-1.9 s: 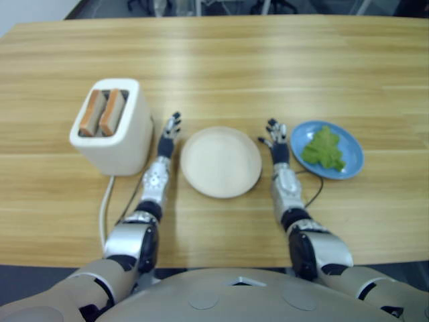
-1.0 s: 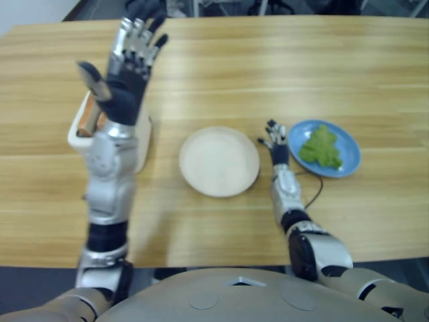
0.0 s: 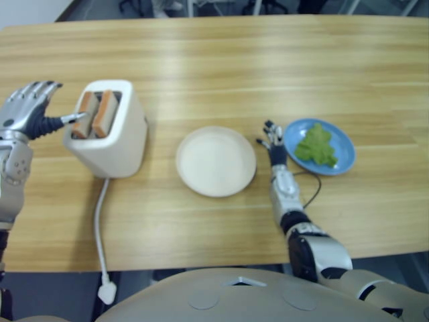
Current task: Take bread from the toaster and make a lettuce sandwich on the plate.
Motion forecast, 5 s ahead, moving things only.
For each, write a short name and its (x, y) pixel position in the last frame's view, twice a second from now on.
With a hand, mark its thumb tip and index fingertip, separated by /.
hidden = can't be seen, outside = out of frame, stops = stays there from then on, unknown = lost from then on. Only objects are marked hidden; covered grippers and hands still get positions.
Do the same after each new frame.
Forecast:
bread slice: (93, 121) (93, 121) (93, 121) (89, 114) (80, 99) (65, 82) (118, 84) (196, 128) (224, 153) (225, 162) (225, 165)
hand on the left: (86, 115)/(62, 85) (91, 122)/(69, 91) (92, 125)/(75, 101) (87, 118)/(73, 101) (74, 98)/(61, 85) (55, 75)/(43, 65) (103, 66)/(97, 56) (188, 107)/(186, 101) (221, 133)/(219, 127) (222, 146)/(220, 129) (214, 143)/(211, 108)
hand on the right: (257, 140)/(268, 122) (257, 141)/(269, 123) (258, 142)/(269, 123) (258, 143)/(270, 124) (258, 144)/(270, 125) (257, 146)/(270, 126) (258, 146)/(270, 127) (257, 146)/(269, 125) (257, 146)/(270, 126) (265, 142)/(274, 124) (282, 134)/(286, 115)

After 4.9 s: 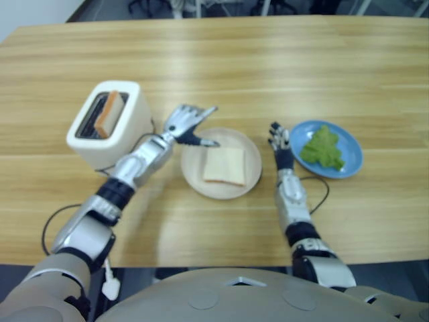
green lettuce leaf: (320, 148) (320, 148) (320, 148) (320, 148) (320, 148) (320, 148) (320, 148) (322, 146) (328, 146) (334, 141) (335, 131)
blue plate: (324, 149) (324, 149) (324, 149) (324, 149) (324, 149) (324, 149) (324, 148) (325, 146) (332, 145) (336, 146) (336, 146)
hand on the left: (219, 144)/(217, 108) (192, 137)/(187, 109) (185, 140)/(181, 116) (188, 143)/(184, 121) (189, 146)/(186, 125) (189, 149)/(185, 128) (189, 151)/(185, 131) stops
hand on the right: (269, 140)/(275, 124) (334, 107)/(332, 78) (358, 89)/(375, 48) (339, 128)/(354, 94) (326, 154)/(341, 124) (322, 157)/(337, 128) (319, 162)/(334, 133) (319, 164)/(329, 139) (324, 159)/(326, 144) (333, 147)/(331, 138) (337, 133)/(336, 125)

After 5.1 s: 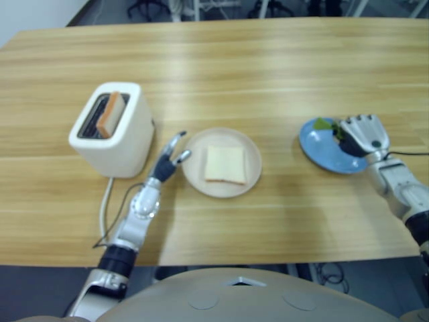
green lettuce leaf: (333, 128) (280, 105) (234, 142) (229, 153) (224, 158) (222, 158) (227, 159) (233, 158) stops
hand on the left: (190, 153)/(186, 133) (186, 150)/(182, 133) (185, 149)/(182, 132) (185, 150)/(182, 133) (186, 151)/(184, 134) (189, 153)/(186, 136) (190, 155)/(187, 138) (187, 146)/(183, 117) (176, 131)/(169, 87) (156, 129)/(145, 93) (136, 126)/(121, 99)
hand on the right: (336, 131)/(335, 122) (282, 110)/(280, 98) (237, 146)/(235, 138) (231, 162)/(229, 153) (225, 169)/(223, 160) (221, 171)/(221, 153) (234, 180)/(237, 144) (270, 160)/(276, 124) (286, 142)/(294, 113) (285, 145)/(291, 119) (284, 148)/(289, 125)

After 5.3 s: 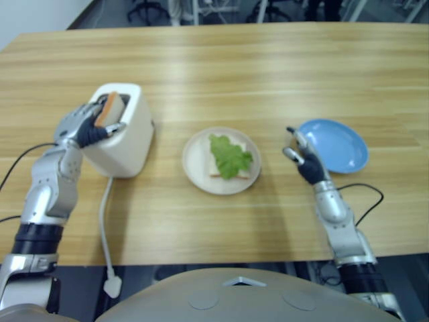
bread slice: (112, 119) (113, 91) (137, 67) (190, 102) (227, 137) (233, 146) (233, 149) (233, 155) stops
hand on the left: (124, 125)/(106, 103) (113, 96)/(98, 76) (127, 73)/(112, 51) (179, 98)/(172, 82) (219, 125)/(218, 113) (228, 133)/(227, 122) (228, 137)/(226, 127) (225, 144)/(221, 134) (225, 144)/(222, 134) (221, 121)/(217, 103) (208, 87)/(203, 56)
hand on the right: (284, 150)/(288, 129) (283, 153)/(288, 132) (280, 155)/(285, 135) (285, 153)/(290, 134) (289, 150)/(294, 132) (288, 151)/(293, 132) (274, 162)/(277, 137) (239, 188)/(239, 146) (225, 201)/(223, 164) (223, 200)/(222, 164) (221, 199)/(220, 158)

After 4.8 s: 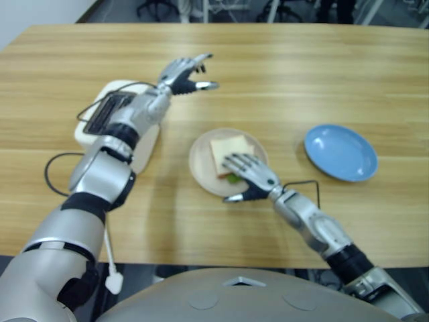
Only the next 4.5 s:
bread slice: (233, 161) (233, 161) (233, 161) (233, 161) (229, 162) (223, 123) (225, 117) stops
bread slice: (231, 156) (231, 156) (230, 155) (230, 154) (225, 154) (220, 118) (221, 111) stops
green lettuce leaf: (235, 162) (235, 162) (234, 161) (234, 161) (231, 161) (225, 123) (227, 117) stops
beige plate: (228, 162) (228, 162) (228, 162) (228, 162) (222, 162) (218, 124) (221, 117) stops
hand on the left: (218, 85)/(212, 55) (193, 90)/(190, 57) (185, 144)/(187, 125) (177, 197)/(184, 193) (191, 215)/(196, 214) (212, 168)/(217, 164) (215, 160)/(200, 144) (197, 151)/(188, 134) (179, 141)/(175, 125) (168, 135)/(167, 119)
hand on the right: (224, 200)/(223, 164) (218, 197)/(216, 149) (237, 216)/(234, 186) (257, 235)/(252, 223) (243, 216)/(237, 212) (237, 162)/(233, 156) (233, 163)/(244, 148) (246, 154)/(253, 138) (258, 145)/(262, 128) (265, 140)/(267, 123)

